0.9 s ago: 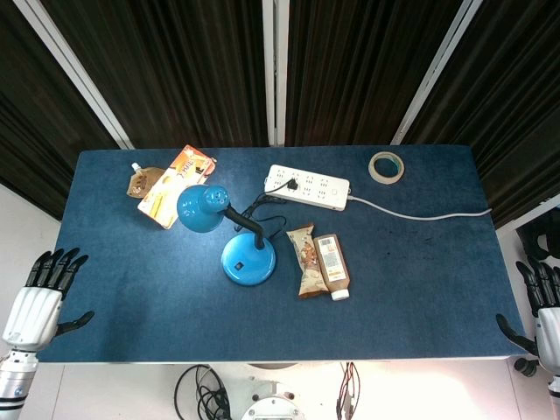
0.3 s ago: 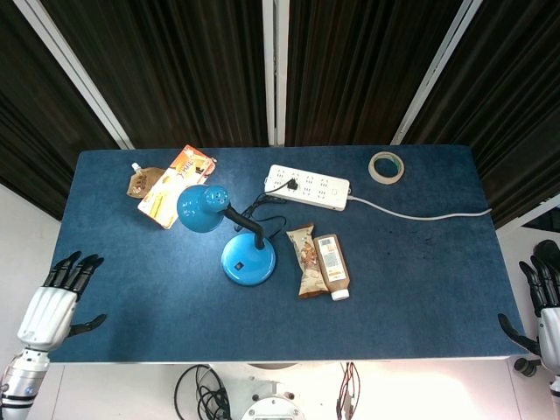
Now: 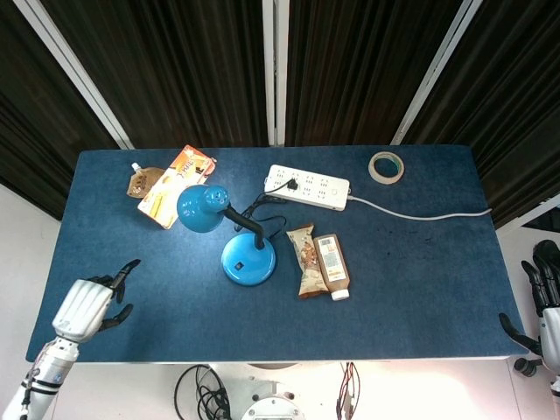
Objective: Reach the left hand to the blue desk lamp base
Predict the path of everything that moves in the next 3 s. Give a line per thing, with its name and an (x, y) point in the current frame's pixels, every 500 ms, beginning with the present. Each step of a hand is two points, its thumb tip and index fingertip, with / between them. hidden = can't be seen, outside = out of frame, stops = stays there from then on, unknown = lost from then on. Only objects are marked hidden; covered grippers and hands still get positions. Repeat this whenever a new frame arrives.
left robot hand: (132, 305)/(140, 261) (177, 299)/(192, 264) (201, 295)/(219, 265) (212, 293)/(232, 264) (216, 292)/(237, 264) stops
right robot hand: (501, 313)/(522, 261) (503, 315)/(526, 262) (505, 316)/(528, 263) (507, 317)/(531, 264) stops

